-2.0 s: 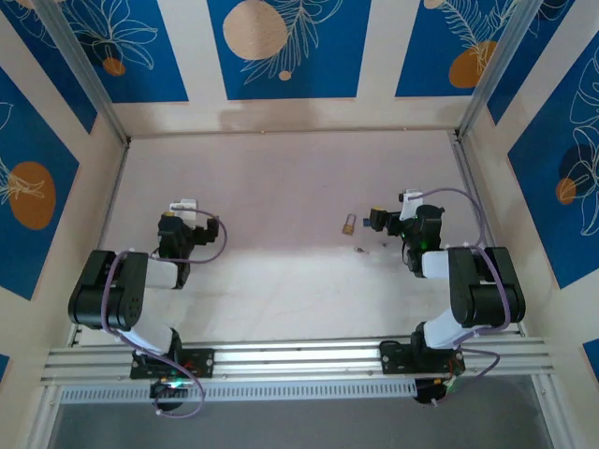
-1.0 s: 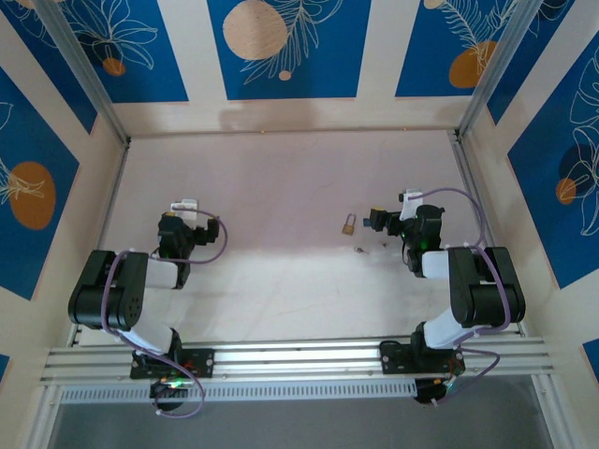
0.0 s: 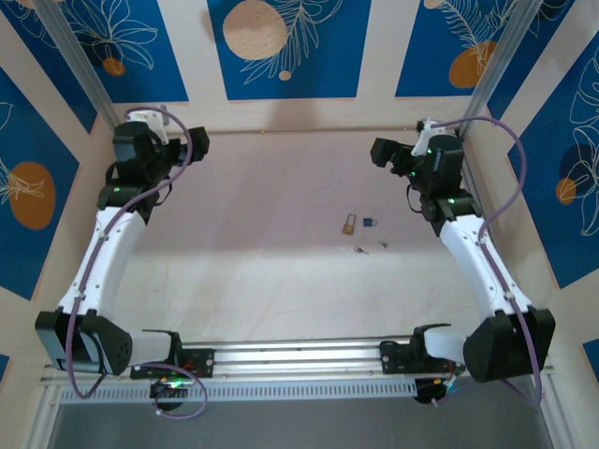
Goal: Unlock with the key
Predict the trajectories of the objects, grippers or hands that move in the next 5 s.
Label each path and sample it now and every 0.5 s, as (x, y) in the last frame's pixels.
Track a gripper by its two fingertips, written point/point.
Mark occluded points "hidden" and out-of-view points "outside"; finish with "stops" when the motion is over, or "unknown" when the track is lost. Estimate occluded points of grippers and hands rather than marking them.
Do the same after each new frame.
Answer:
robot's left gripper: (166, 139)/(201, 133) (187, 155)/(209, 136) (252, 188)/(278, 180) (254, 196)/(280, 189) (254, 197)/(280, 191) (253, 197)/(280, 191) (252, 195)/(279, 189) (223, 182)/(251, 173) (202, 178)/(230, 166) stops
robot's right gripper: (380, 142)/(412, 149) (374, 195)/(391, 203) (346, 219)/(363, 222) (341, 220)/(356, 222) (343, 225)/(355, 226) (342, 226)/(356, 228) (344, 227)/(355, 228) (306, 234)/(317, 232) (269, 261)/(279, 255) (267, 262)/(281, 253) (278, 263)/(294, 254)

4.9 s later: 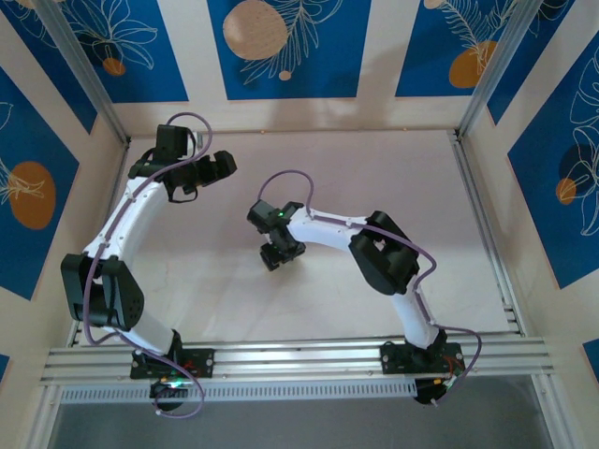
robot's left gripper: (204, 179)/(231, 167) (208, 181)/(233, 168) (216, 186)/(240, 172) (266, 204)/(289, 195) stops
robot's right gripper: (275, 263)/(291, 254) (279, 262)/(295, 253) (316, 231)/(331, 228) (357, 238)/(366, 239) (354, 248)/(366, 247) (363, 242)/(375, 242) (354, 238)/(366, 239) (353, 244)/(363, 245) stops

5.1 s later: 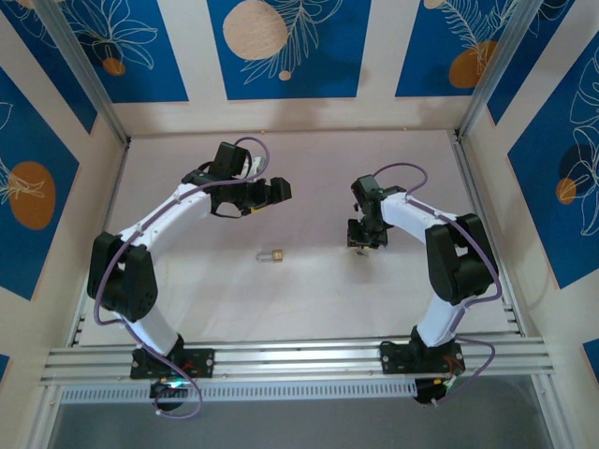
silver key: (362, 254) (362, 254) (364, 254) (355, 245) (340, 230) (331, 222) hidden (322, 227) (321, 228) stops
robot's left gripper: (267, 205)/(290, 197) (267, 205)/(290, 197) (267, 206)/(290, 197) (267, 206)/(290, 197) (255, 194)/(282, 191) (259, 182)/(282, 196) (303, 211)/(319, 235) (310, 219)/(321, 236) (315, 225)/(322, 237) (319, 230)/(321, 235) (319, 233)/(319, 233)
robot's right gripper: (354, 246)/(363, 246) (356, 251)/(365, 251) (362, 250)/(366, 250) (363, 246)/(364, 247) (348, 226)/(348, 226) (330, 206)/(331, 206) (324, 202)/(325, 202) (323, 214)/(323, 214) (320, 218)/(321, 218) stops

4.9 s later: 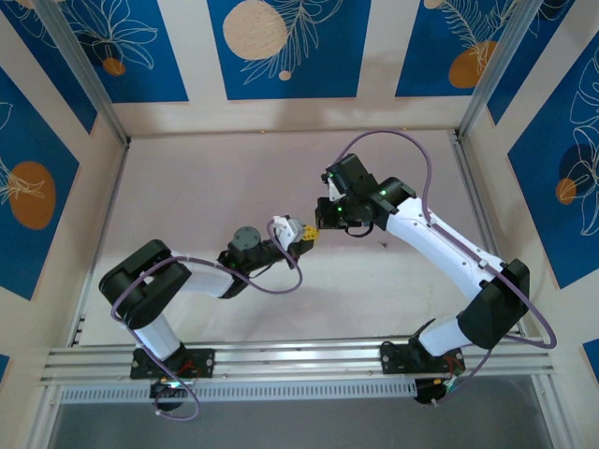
silver key: (317, 230) (317, 231) (317, 232) hidden (292, 235) (299, 238) (304, 233) (305, 234) stops
robot's left gripper: (319, 233)/(319, 233) (318, 235)/(318, 235) (318, 236)/(318, 236) (315, 227)/(315, 227) (291, 229)/(291, 230) (295, 241)/(295, 241) (299, 236)/(299, 236) (300, 237)/(300, 237) (300, 237)/(300, 237) (299, 236)/(299, 236) (298, 230)/(301, 240)
robot's right gripper: (320, 219)/(320, 219) (325, 219)/(326, 219) (320, 221)/(329, 221) (328, 215)/(343, 215) (322, 222)/(332, 218) (311, 234)/(315, 228) (309, 236)/(311, 231) stops

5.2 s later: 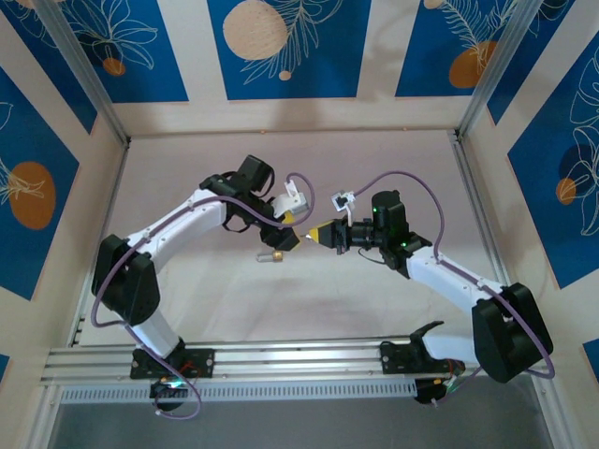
silver key: (311, 237) (314, 236) (320, 238) (324, 238) (326, 237) (327, 237) stops
robot's left gripper: (294, 227)/(299, 243) (243, 177)/(272, 201) (250, 202)/(267, 220) (273, 233)/(281, 254) (275, 247)/(281, 263) (275, 252)/(280, 266) (275, 256)/(280, 266) (273, 257)/(279, 269) (277, 255)/(283, 267) (275, 254)/(282, 266) (276, 255)/(280, 263)
robot's right gripper: (310, 232)/(311, 232) (318, 232)/(318, 232) (322, 234)/(323, 234) (327, 235)/(328, 234) (330, 233)/(330, 233) stops

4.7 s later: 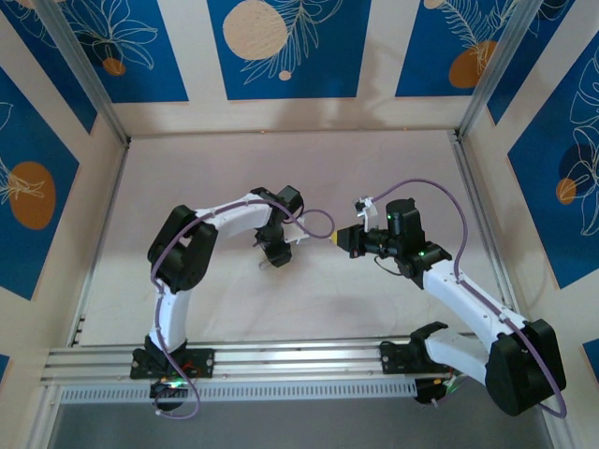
silver key: (330, 238) (330, 238) (330, 238) (326, 239) (322, 240) (319, 244) (317, 247) hidden hidden hidden hidden
robot's left gripper: (275, 255)/(280, 264) (277, 256)/(281, 262) (285, 240)/(288, 247) (297, 249)/(300, 256) (299, 247)/(301, 254) (300, 248)/(301, 254) (300, 249)/(302, 256) (300, 250)/(302, 256) (301, 251)/(302, 257) stops
robot's right gripper: (333, 234)/(334, 234) (333, 234)/(334, 234) (334, 236)/(334, 235) (331, 233)/(331, 233) (325, 237)/(325, 237) (321, 243)/(321, 243) (318, 246)/(318, 246) (316, 248)/(316, 247) (315, 248)/(315, 248) (313, 249)/(314, 249) (311, 253)/(311, 253)

